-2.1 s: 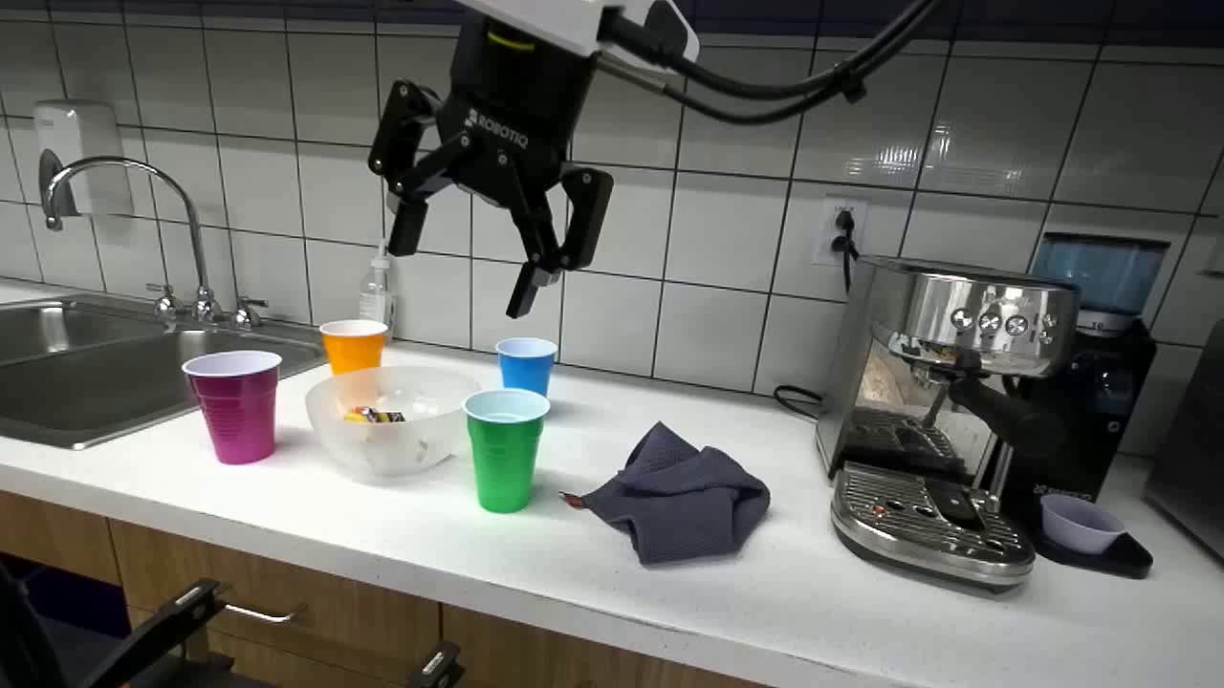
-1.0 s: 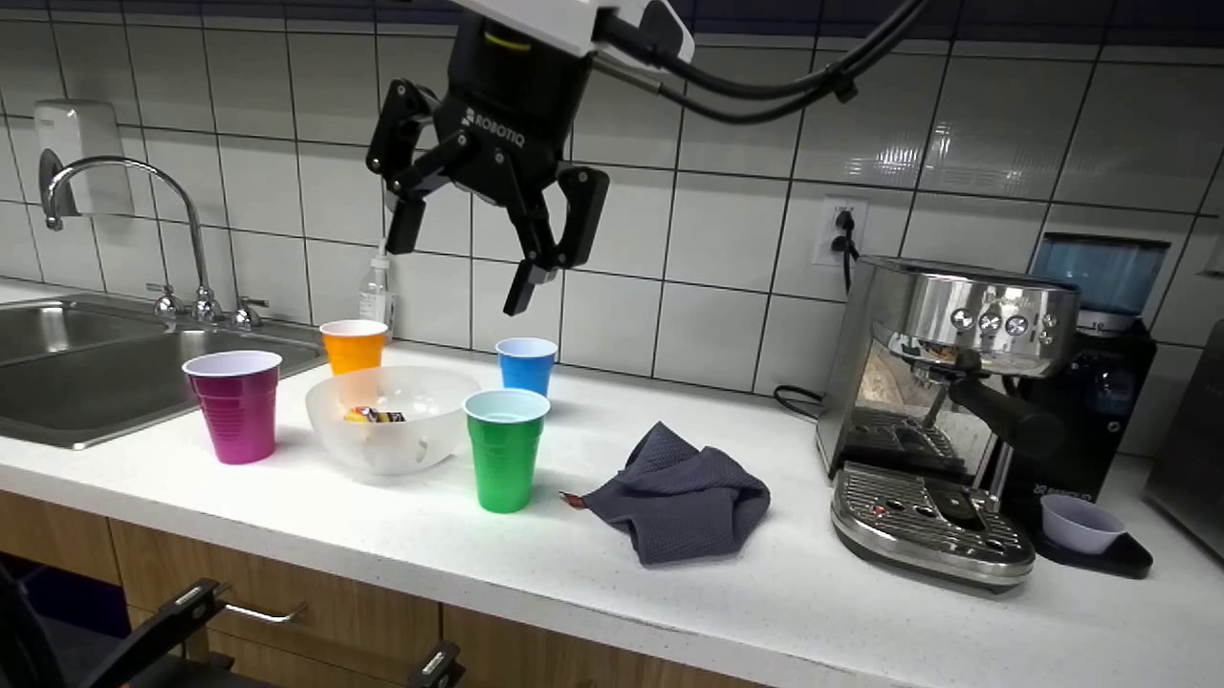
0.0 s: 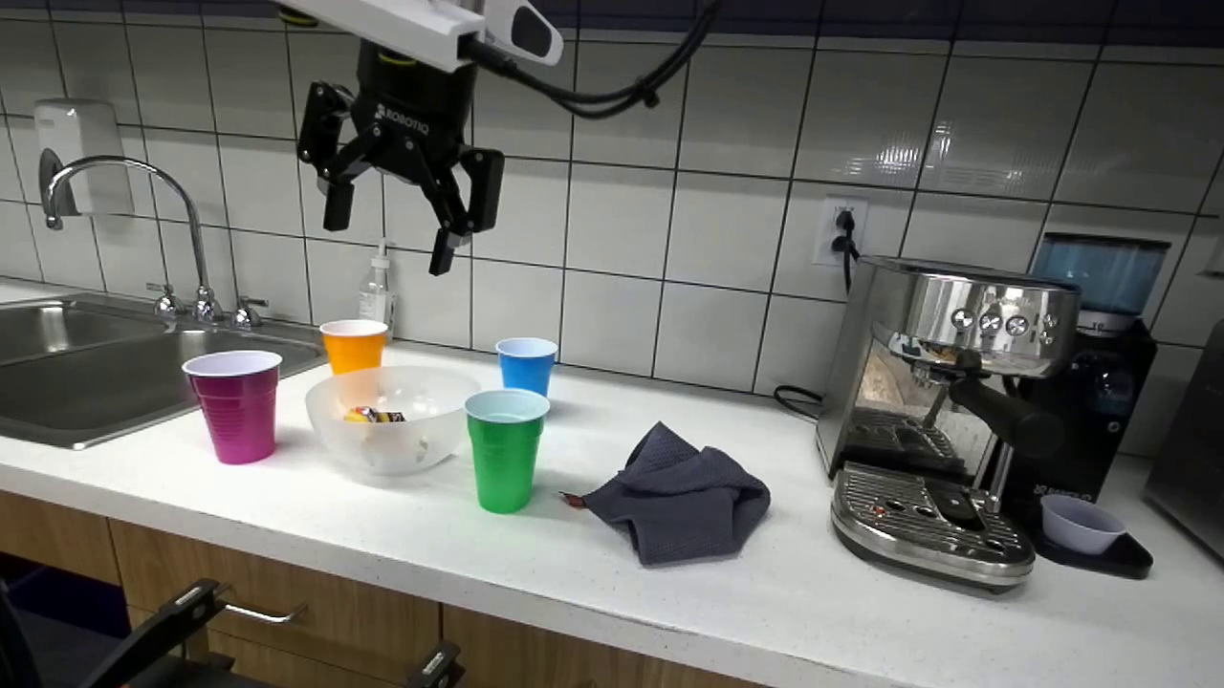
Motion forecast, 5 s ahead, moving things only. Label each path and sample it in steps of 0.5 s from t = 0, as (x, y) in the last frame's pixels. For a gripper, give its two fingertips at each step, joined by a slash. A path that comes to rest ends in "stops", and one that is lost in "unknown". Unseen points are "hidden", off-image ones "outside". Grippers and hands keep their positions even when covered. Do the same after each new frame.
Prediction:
gripper: (438, 271)/(339, 232) (390, 276)/(301, 245) (326, 304)/(247, 275) (289, 343)/(213, 312) (281, 349)/(207, 318) (280, 349)/(206, 319) (268, 355)/(204, 324) (262, 366)/(214, 335) (271, 384)/(227, 357) (271, 390)/(227, 364) (258, 395)/(234, 380)

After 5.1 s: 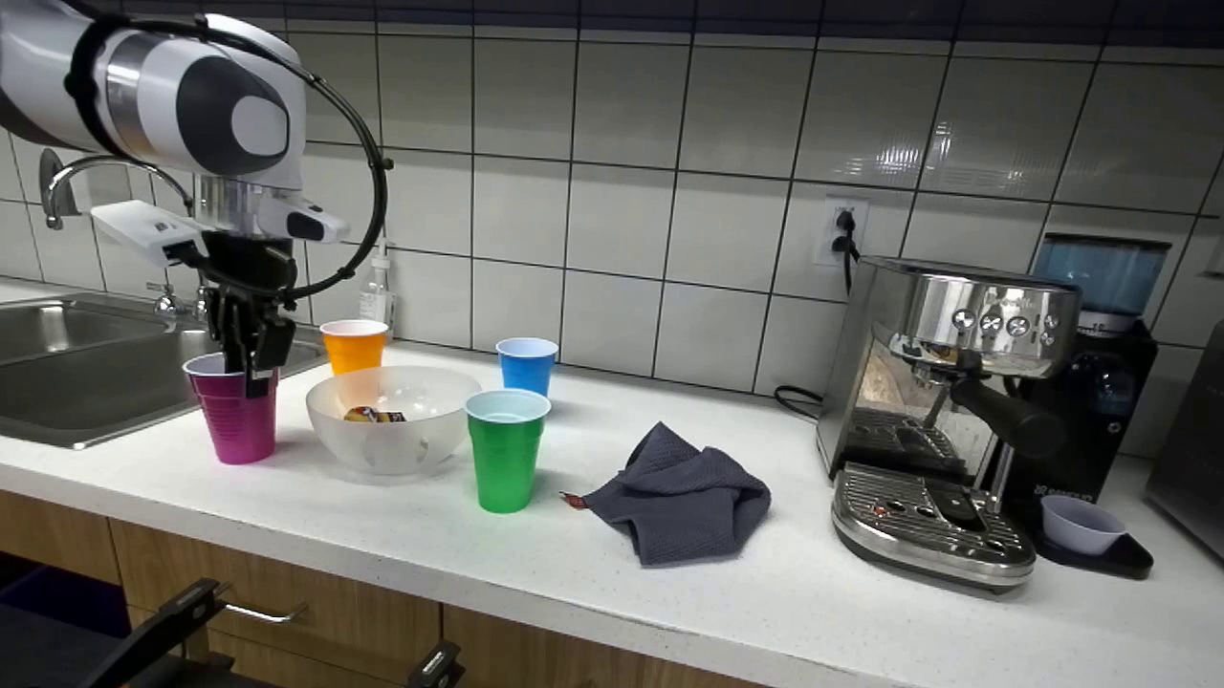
purple plastic cup: (235, 407) (230, 409) (228, 386) (227, 360) (237, 337) (279, 320) (324, 307) (373, 300) (422, 293) (459, 304) (483, 322)
gripper: (256, 395)/(235, 382) (247, 390)/(244, 388) (240, 381)/(237, 380) (233, 343)/(230, 342) (258, 308)/(254, 306) (302, 287)/(298, 286) (356, 282)/(353, 280) (411, 271)/(407, 270) (459, 263)/(454, 262) (503, 271)/(498, 270) (524, 290)/(519, 289)

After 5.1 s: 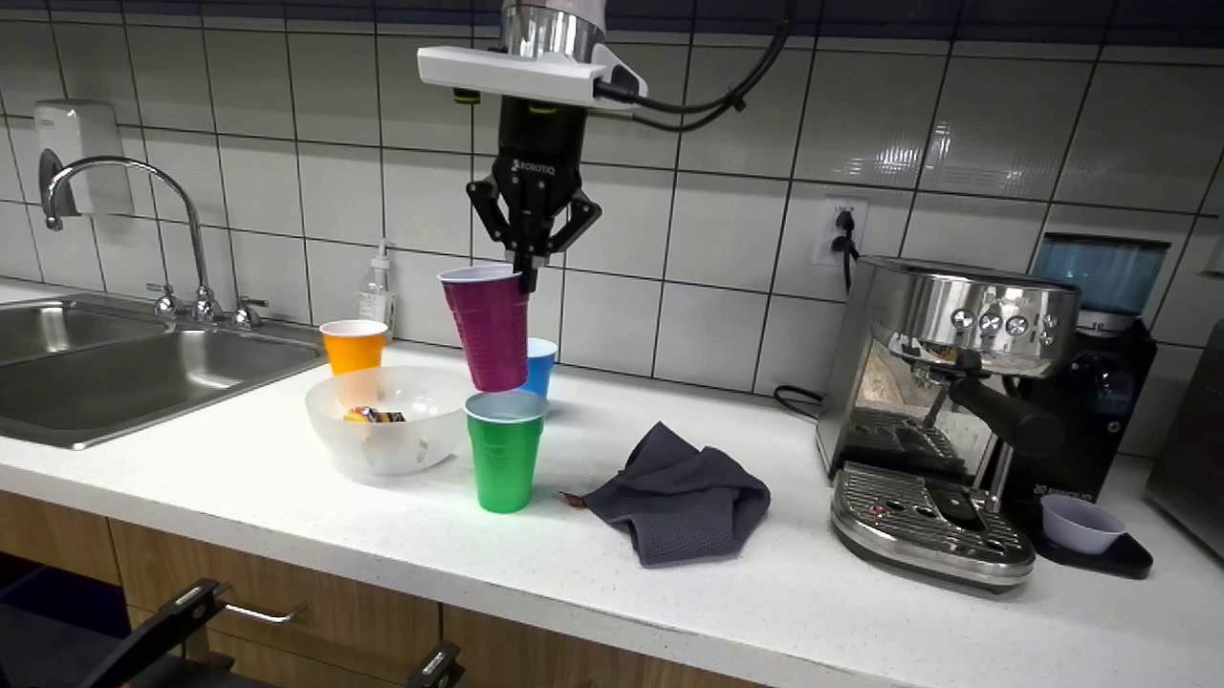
purple plastic cup: (490, 327) (495, 337) (497, 345) (498, 356) (499, 369) (500, 385) (503, 399) (504, 412) (506, 422) (507, 438) (507, 441)
gripper: (527, 293)/(523, 292) (533, 304)/(529, 303) (536, 316)/(532, 315) (535, 326)/(531, 324) (536, 339)/(532, 338) (535, 358)/(531, 357) (541, 374)/(537, 372) (541, 390)/(537, 388) (542, 400)/(538, 399) (555, 408)/(525, 398) (577, 398)/(505, 375)

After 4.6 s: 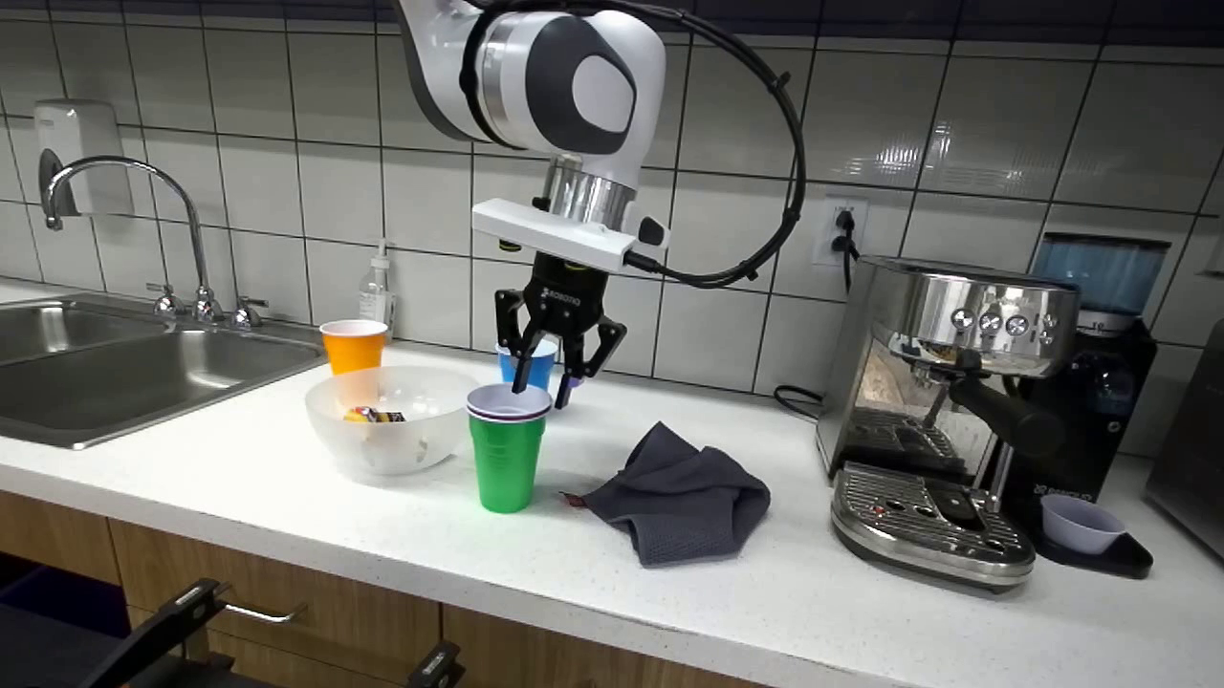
gripper: (559, 408)/(521, 396) (579, 393)/(504, 369) (585, 367)/(511, 344) (585, 366)/(511, 343) (587, 371)/(513, 348) (597, 373)/(528, 351) (584, 371)/(523, 349) (567, 365)/(513, 344) (551, 368)/(507, 346) (547, 369)/(511, 347) (550, 380)/(519, 357)

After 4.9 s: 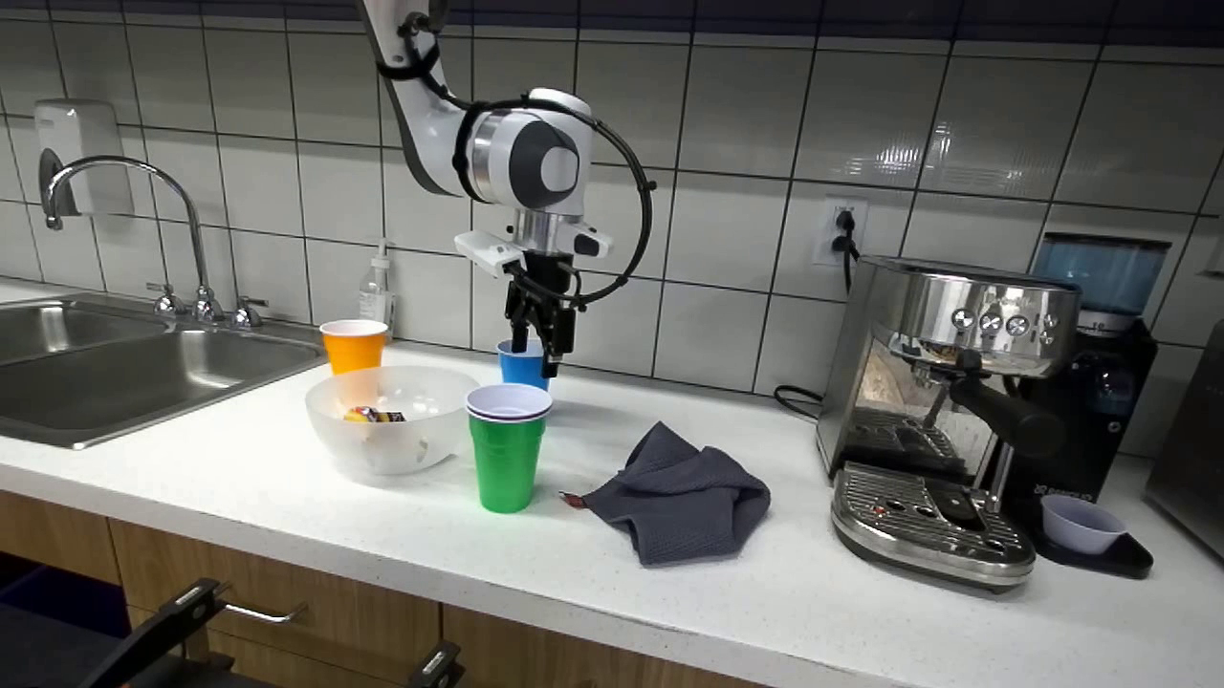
blue plastic cup: (526, 376) (526, 376) (526, 376) (525, 376) (527, 376) (534, 369) (542, 354) (554, 342) (568, 332) (569, 319) (562, 301)
gripper: (549, 379)/(518, 356) (553, 385)/(523, 363) (552, 387)/(523, 365) (543, 387)/(530, 378) (540, 379)/(539, 378) (545, 374)/(544, 373) (556, 353)/(554, 352) (574, 339)/(573, 338) (594, 332)/(591, 331) (603, 318)/(601, 317) (593, 300)/(591, 299)

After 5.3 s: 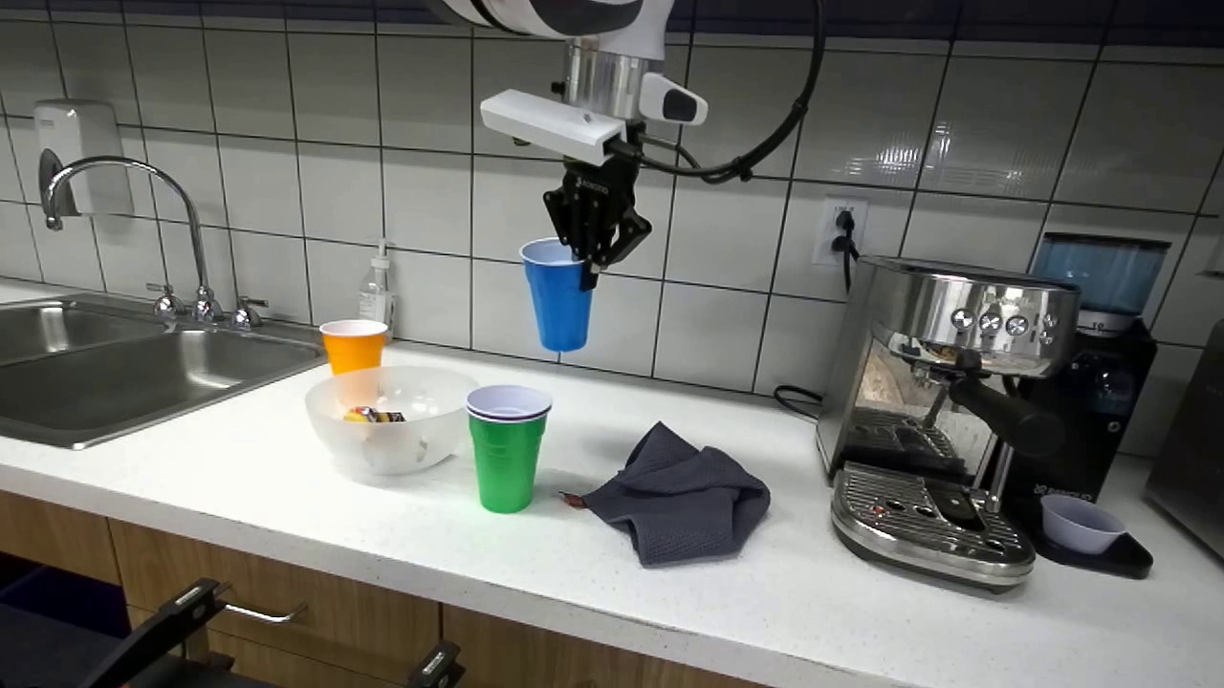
blue plastic cup: (558, 292) (542, 283) (526, 283) (525, 293) (518, 310) (517, 320) (517, 330) (517, 337) (518, 342) (517, 350) (518, 362)
gripper: (588, 291)/(586, 290) (572, 278)/(569, 277) (561, 280)/(559, 279) (561, 289)/(558, 288) (553, 306)/(550, 304) (550, 319)/(548, 318) (552, 326)/(550, 325) (550, 328)/(548, 327) (551, 334)/(549, 333) (549, 341)/(547, 340) (550, 352)/(548, 351)

